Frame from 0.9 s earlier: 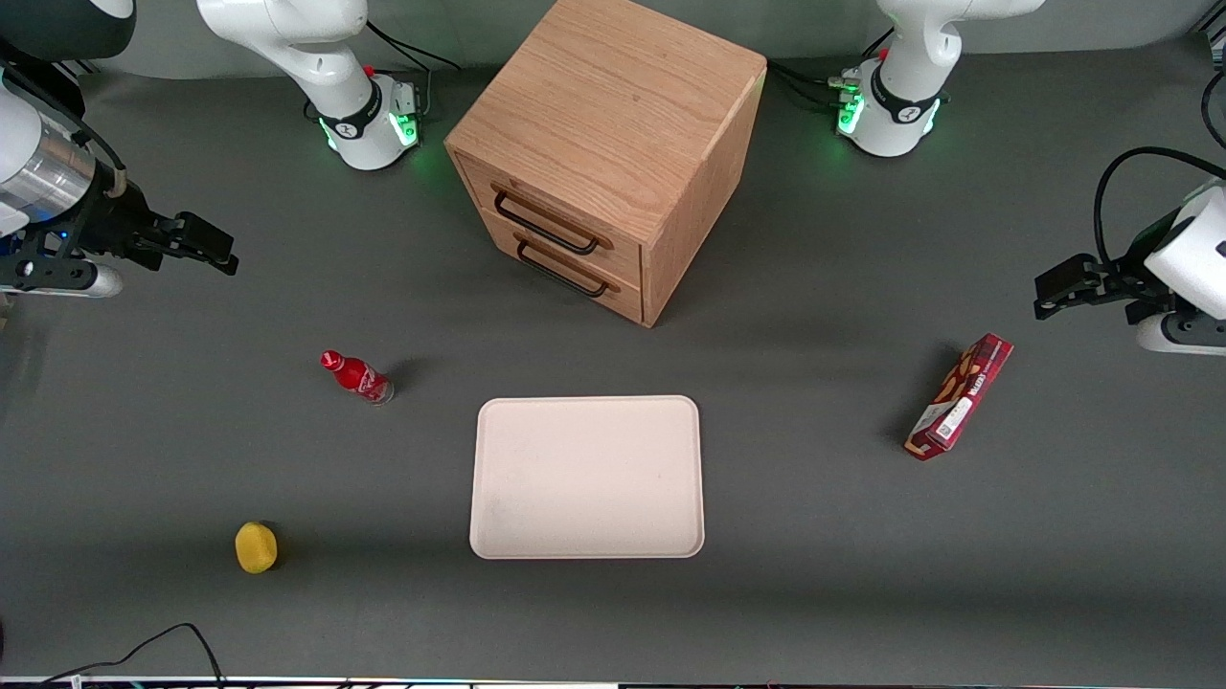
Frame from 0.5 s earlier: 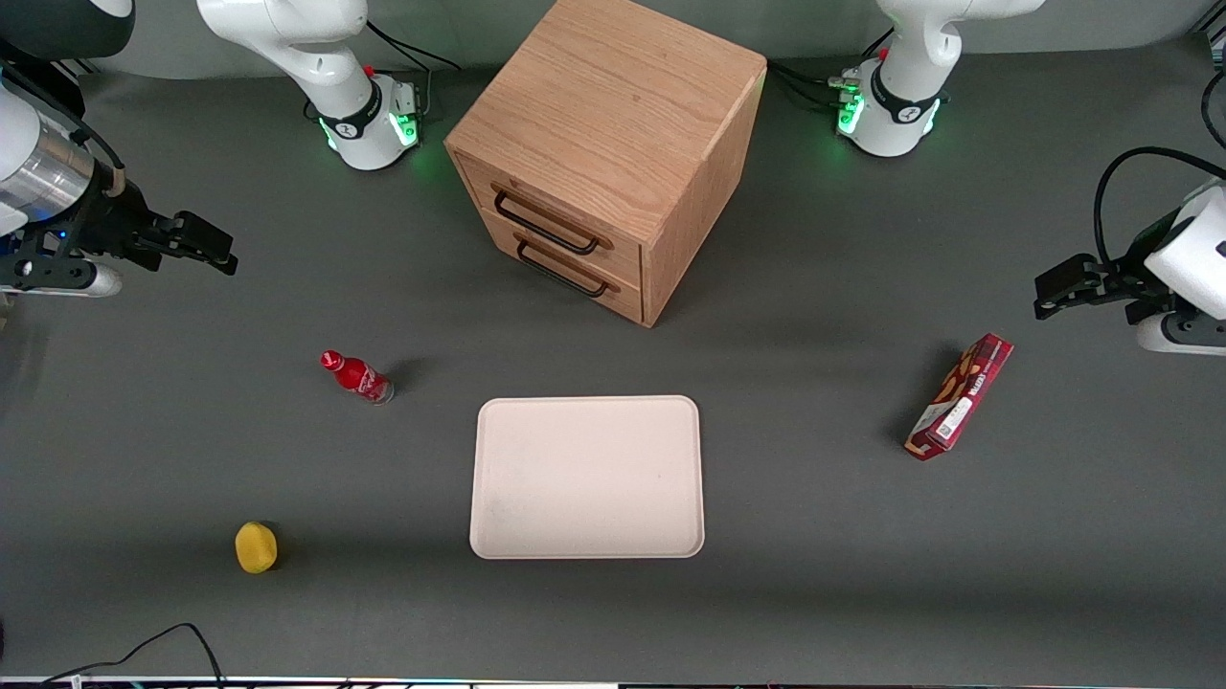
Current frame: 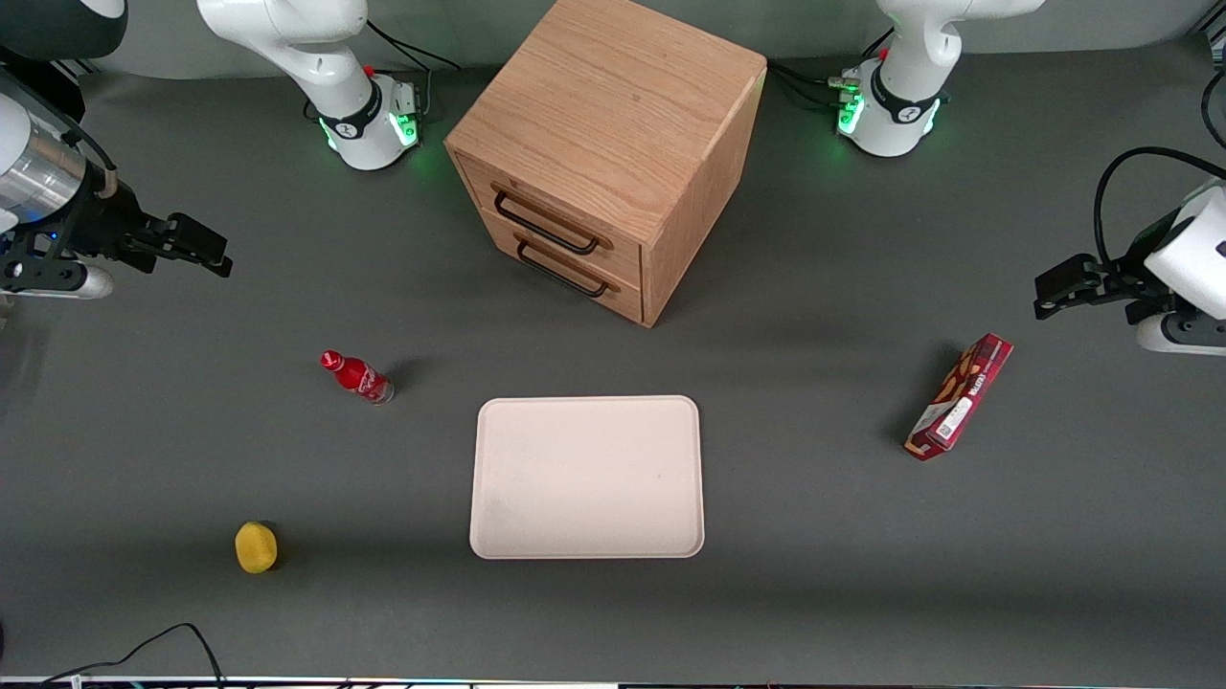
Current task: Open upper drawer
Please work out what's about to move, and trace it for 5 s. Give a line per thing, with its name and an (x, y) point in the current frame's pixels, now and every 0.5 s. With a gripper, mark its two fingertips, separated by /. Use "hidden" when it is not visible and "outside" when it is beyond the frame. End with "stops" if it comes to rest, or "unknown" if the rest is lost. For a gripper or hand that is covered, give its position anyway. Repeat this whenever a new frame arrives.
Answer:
upper wooden drawer with black handle: (588, 153) (588, 153) (588, 153) (588, 153) (588, 153) (588, 153) (588, 153) (587, 155) (583, 161) (573, 177) (553, 211)
gripper: (157, 268)/(227, 271) (228, 253)/(304, 240) (373, 218)/(438, 180) (449, 269)/(480, 209) (503, 277)/(525, 219) (520, 272)/(543, 218) (523, 268)/(546, 217) (526, 272)/(551, 221) (520, 280)/(545, 230) (505, 307)/(532, 257) (483, 345)/(511, 295)

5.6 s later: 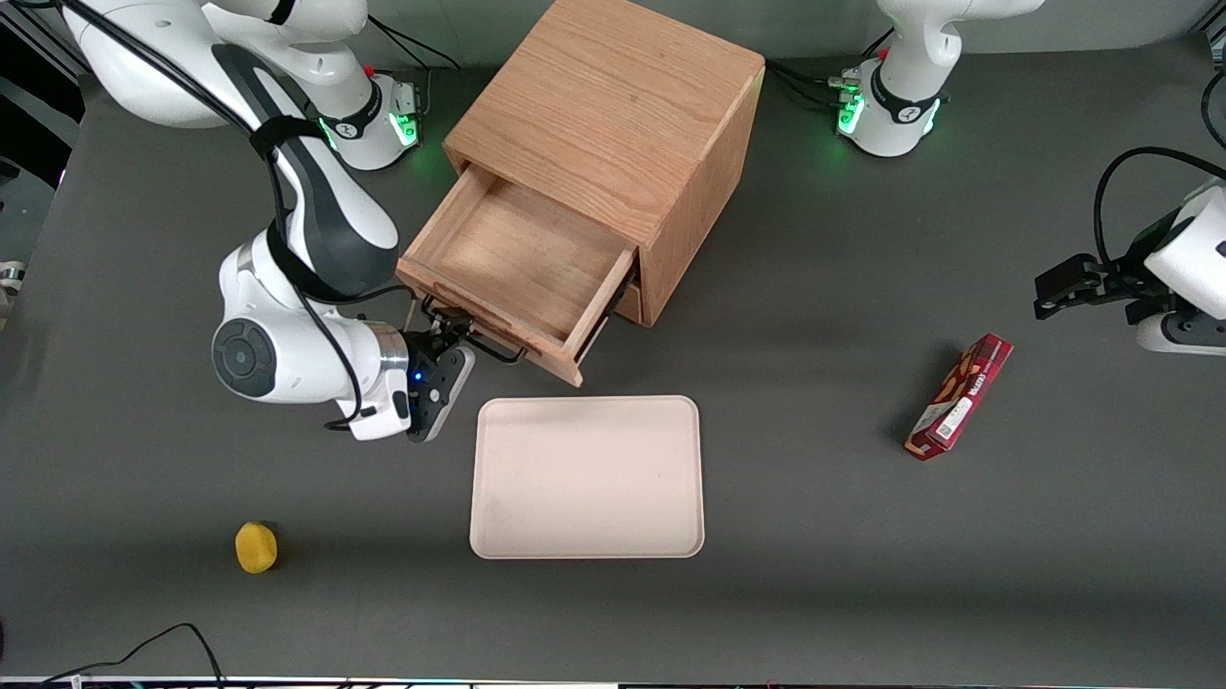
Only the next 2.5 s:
upper wooden drawer with black handle: (531, 251) (510, 282) stops
gripper: (450, 389)/(477, 337) (422, 426)/(448, 373) (412, 427)/(436, 373) (356, 398)/(391, 335) (240, 274)/(313, 236) (161, 233)/(237, 221)

